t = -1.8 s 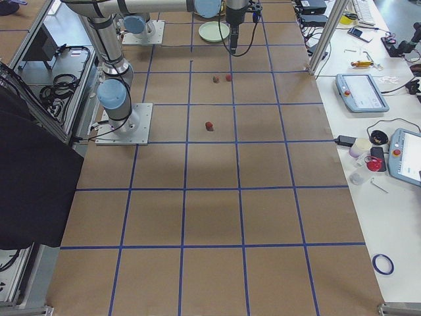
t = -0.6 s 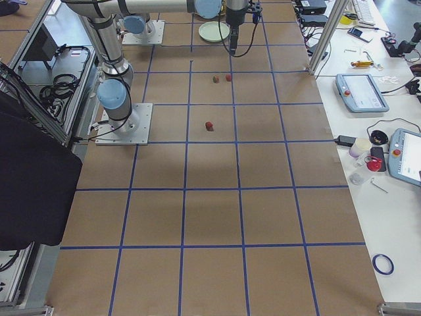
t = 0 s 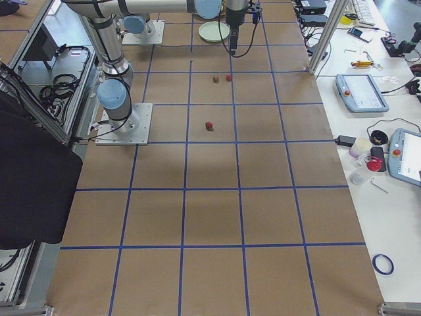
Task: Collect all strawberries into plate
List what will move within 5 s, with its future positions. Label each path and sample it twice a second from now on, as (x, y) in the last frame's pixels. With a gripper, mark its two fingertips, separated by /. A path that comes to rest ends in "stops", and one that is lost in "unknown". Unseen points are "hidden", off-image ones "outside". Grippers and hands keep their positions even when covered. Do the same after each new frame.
red strawberry: (209, 126) (209, 126) (209, 126) (209, 126) (209, 126) (209, 126) (209, 126) (209, 126) (217, 112) (224, 95) (225, 71)
robot's right gripper: (233, 41)/(233, 54) (230, 51)/(230, 63) (224, 80)/(226, 93) (217, 102)/(220, 115) (209, 113)/(212, 127) (207, 117)/(209, 130) (206, 121)/(208, 130) (207, 124)/(208, 128) (215, 118)/(216, 123) (223, 93)/(224, 97) (227, 65)/(226, 70)

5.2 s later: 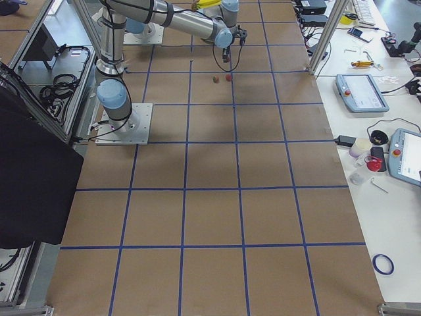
red strawberry: (226, 60) (219, 60) (214, 60) hidden hidden hidden hidden hidden (214, 61) stops
red strawberry: (216, 79) (216, 79) (216, 79) (216, 79) (216, 79) (216, 79) (216, 79) (216, 79) (220, 71) (219, 65) (216, 60)
robot's right gripper: (226, 58)/(225, 62) (216, 57)/(215, 61) (213, 56)/(212, 62) (220, 57)/(219, 68) (215, 65)/(217, 76) (212, 71)/(214, 82) (213, 75)/(215, 84) (214, 78)/(214, 82) (219, 71)/(219, 75) (221, 54)/(220, 58) (215, 50)/(214, 54)

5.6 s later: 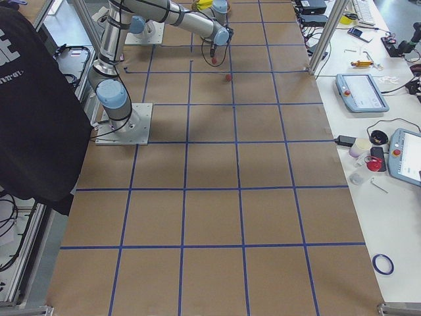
red strawberry: (228, 78) (228, 78) (228, 78) (228, 78) (228, 78) (228, 78) (228, 78) (228, 69) hidden hidden hidden
robot's right gripper: (213, 49)/(211, 57) (221, 44)/(219, 55) (227, 58)/(227, 69) (228, 71)/(227, 81) (228, 74)/(226, 84) (229, 75)/(227, 84) (228, 78)/(227, 82) (231, 71)/(229, 75) (225, 53)/(224, 57) (217, 51)/(216, 56) (219, 48)/(217, 57)

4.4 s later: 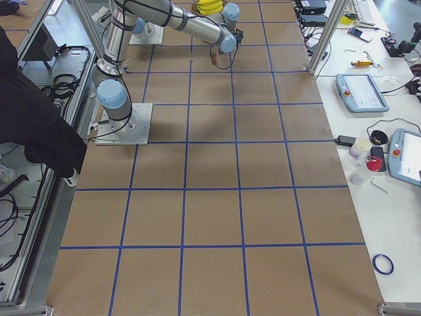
robot's right gripper: (220, 50)/(218, 55) (217, 51)/(216, 57) (224, 40)/(222, 52) (231, 39)/(227, 51) (234, 41)/(231, 54) (227, 46)/(226, 58) (225, 43)/(224, 55) (226, 37)/(225, 51) (228, 38)/(227, 51) (226, 41)/(226, 54) (222, 42)/(221, 55)

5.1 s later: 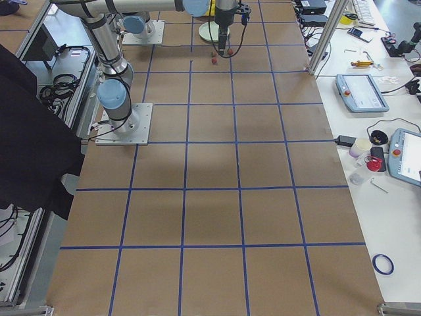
robot's left gripper: outside outside (217, 2)/(217, 10) (229, 15)/(229, 23) (234, 29)/(234, 37) (234, 42)/(234, 50) (231, 47)/(231, 55) (229, 51)/(228, 56) (228, 48)/(228, 51) (223, 38)/(222, 41) (209, 32)/(208, 35)

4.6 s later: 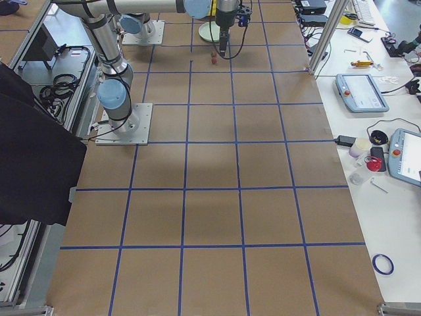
red strawberry: (213, 54) (213, 54) (213, 54) (213, 54) (213, 54) (213, 54) hidden hidden hidden hidden (205, 28)
robot's left gripper: (219, 36)/(218, 39) (207, 32)/(206, 35) (211, 28)/(208, 36) (215, 36)/(215, 44) (214, 45)/(217, 53) (213, 50)/(215, 58) (213, 54)/(214, 57) (216, 47)/(216, 50) (215, 32)/(214, 35) (211, 30)/(210, 33) (216, 27)/(214, 36)

